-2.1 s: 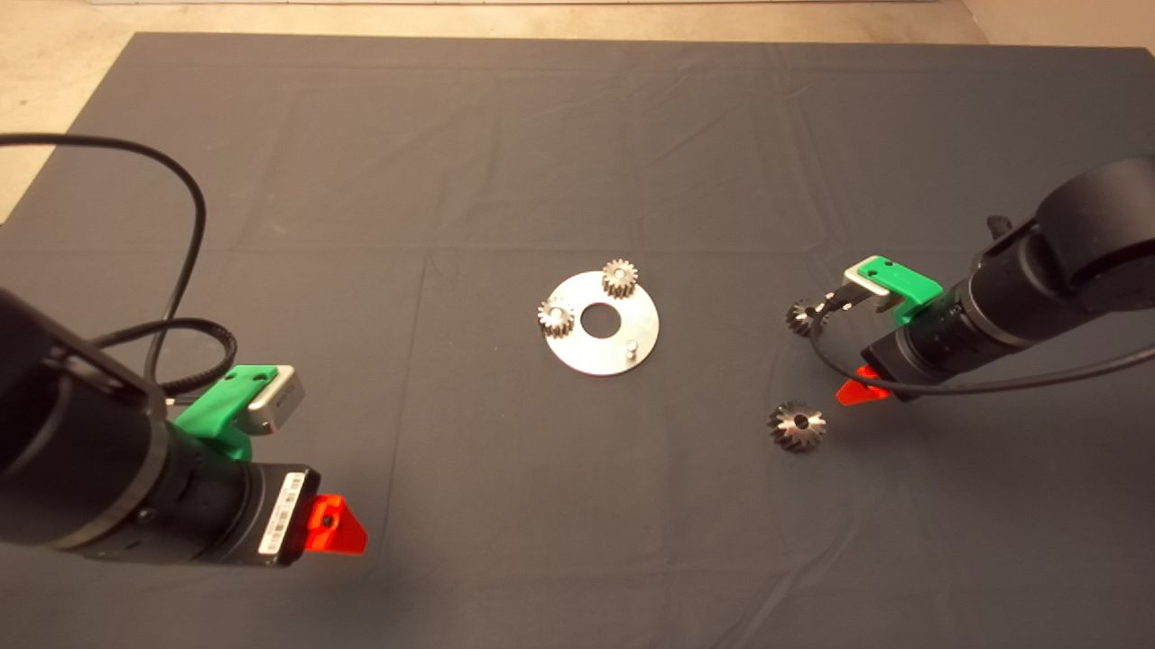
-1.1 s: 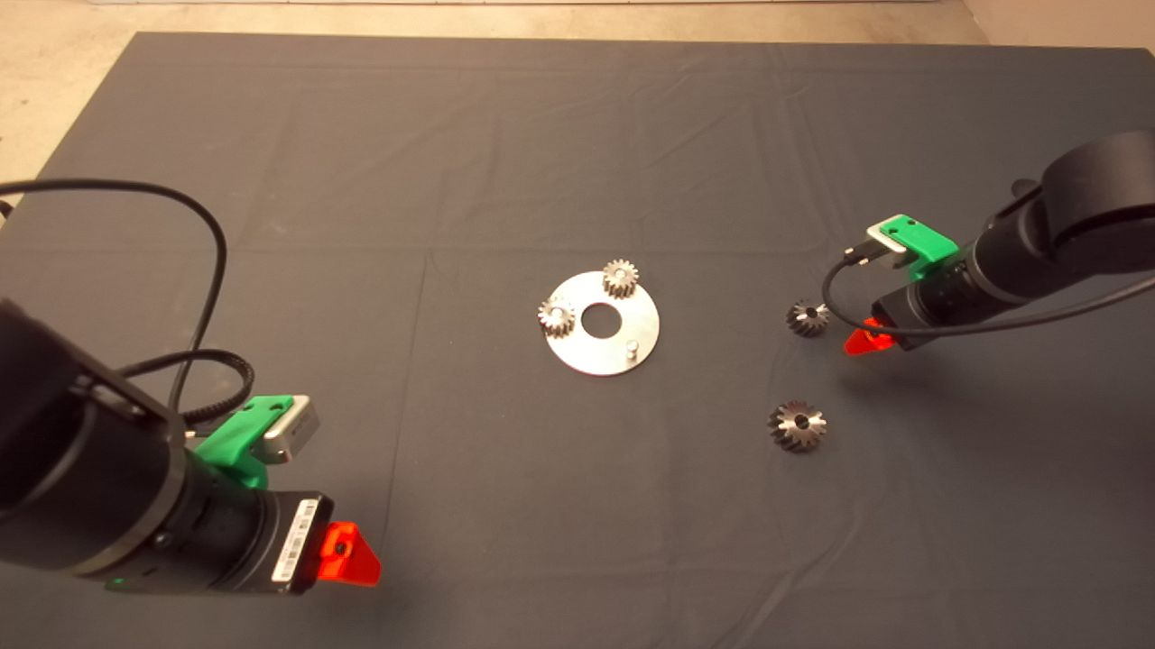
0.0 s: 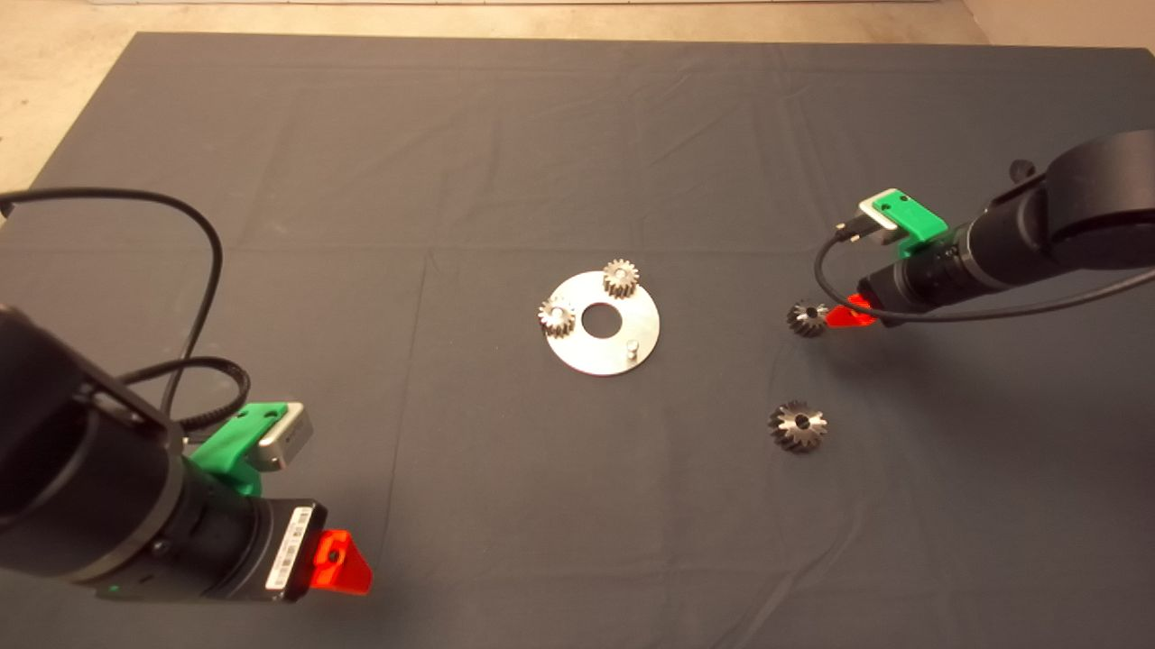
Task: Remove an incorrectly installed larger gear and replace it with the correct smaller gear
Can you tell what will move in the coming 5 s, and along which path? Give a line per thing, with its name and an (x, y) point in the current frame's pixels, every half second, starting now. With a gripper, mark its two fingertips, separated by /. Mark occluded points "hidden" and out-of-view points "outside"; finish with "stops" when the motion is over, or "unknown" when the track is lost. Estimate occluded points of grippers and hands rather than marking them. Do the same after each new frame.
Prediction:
robot's right gripper: (837, 319)/(908, 286) (792, 317)/(853, 290) (784, 317)/(844, 293) (779, 309)/(838, 283) (783, 311)/(842, 287) (782, 314)/(841, 290) (782, 317)/(841, 292) (781, 324)/(839, 299) (784, 325)/(835, 303) stops

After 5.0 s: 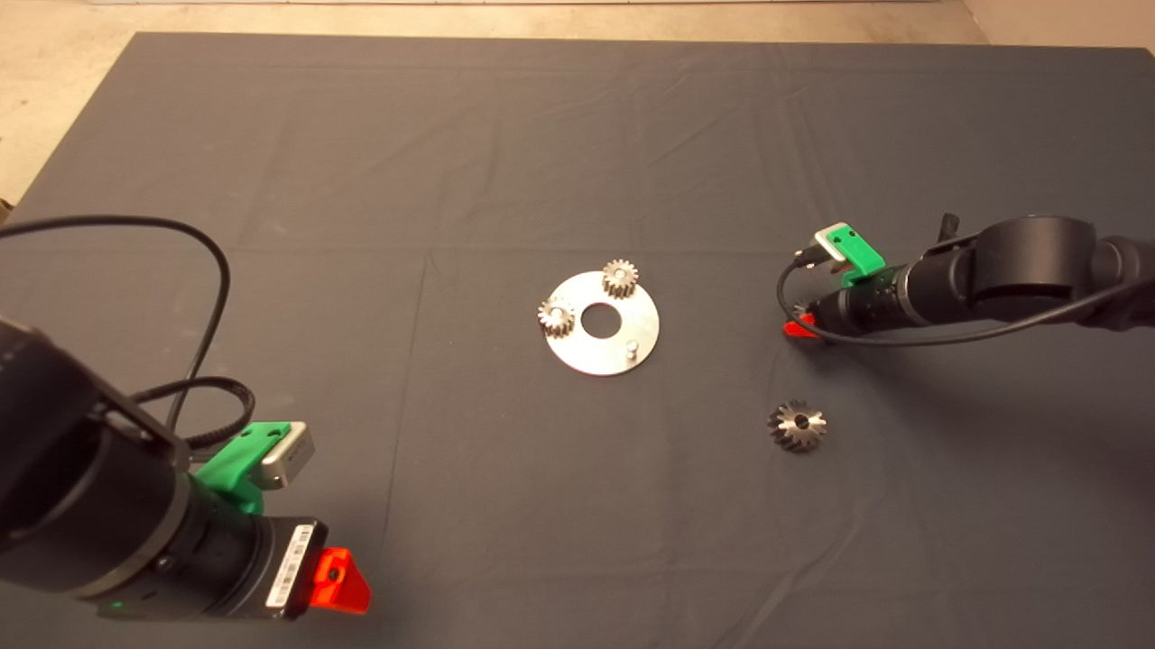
small metal gear: (807, 319) (806, 318) (805, 317) (802, 319) (799, 321) (787, 319) (744, 303) (702, 294) (670, 310) (648, 316) (628, 320)
robot's right gripper: (790, 324)/(828, 307) (793, 321)/(825, 307) (794, 319)/(821, 307) (795, 318)/(820, 307) (796, 318)/(819, 308) (781, 329)/(803, 317) (744, 290)/(765, 275) (697, 305)/(719, 287) (650, 326)/(671, 304) (639, 325)/(659, 304) (616, 324)/(637, 303)

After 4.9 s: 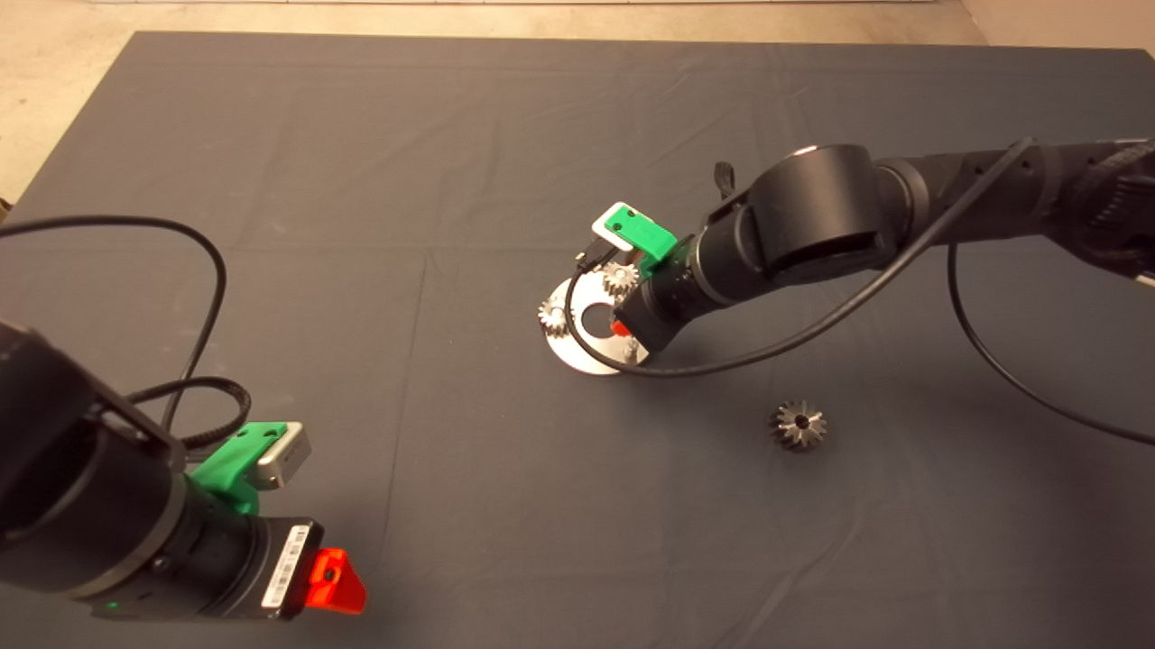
small metal gear: (628, 317) (630, 327) (633, 339) stops
robot's right gripper: (620, 325)/(641, 304) (620, 330)/(640, 309) (625, 345)/(645, 323) (629, 354)/(648, 332) (629, 354)/(648, 332) (627, 352)/(647, 330) (619, 346)/(639, 325) stops

